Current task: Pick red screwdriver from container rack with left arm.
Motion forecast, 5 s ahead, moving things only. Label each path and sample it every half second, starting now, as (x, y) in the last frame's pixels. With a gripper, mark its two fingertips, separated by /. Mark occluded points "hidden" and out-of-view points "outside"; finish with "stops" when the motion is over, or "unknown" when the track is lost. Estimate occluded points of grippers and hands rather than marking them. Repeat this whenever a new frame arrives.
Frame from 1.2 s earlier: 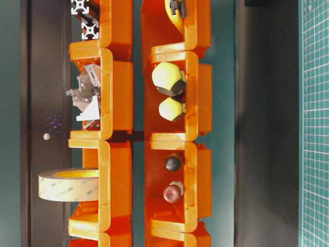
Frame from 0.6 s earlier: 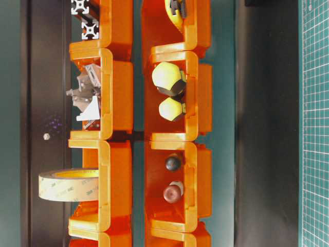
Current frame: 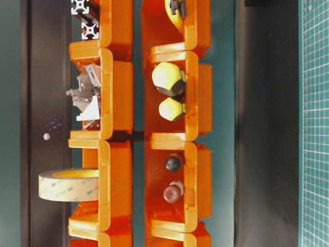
red and white screwdriver: (175, 191) (175, 191) (175, 191) (175, 191) (175, 191) (175, 191) (175, 191) (165, 191) (110, 205) (86, 228) (168, 232)
black two-finger gripper: outside (103, 224)/(110, 230) (155, 221)/(159, 226) (158, 210)/(173, 218) (150, 194)/(185, 204) (150, 185)/(191, 195) (159, 186)/(189, 194) (153, 190)/(171, 194) (135, 192)/(153, 195) outside outside

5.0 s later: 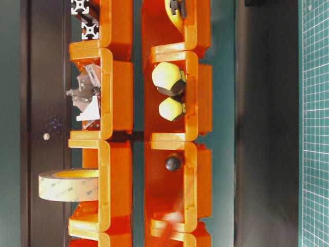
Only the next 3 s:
red and white screwdriver: (164, 235) (255, 169) (280, 138) (292, 130) (324, 122) (327, 185) (326, 185)
black two-finger gripper: outside (227, 190)/(261, 214) (257, 149)/(285, 166) (259, 138)/(294, 157) (251, 125)/(317, 162) (227, 140)/(296, 174) outside

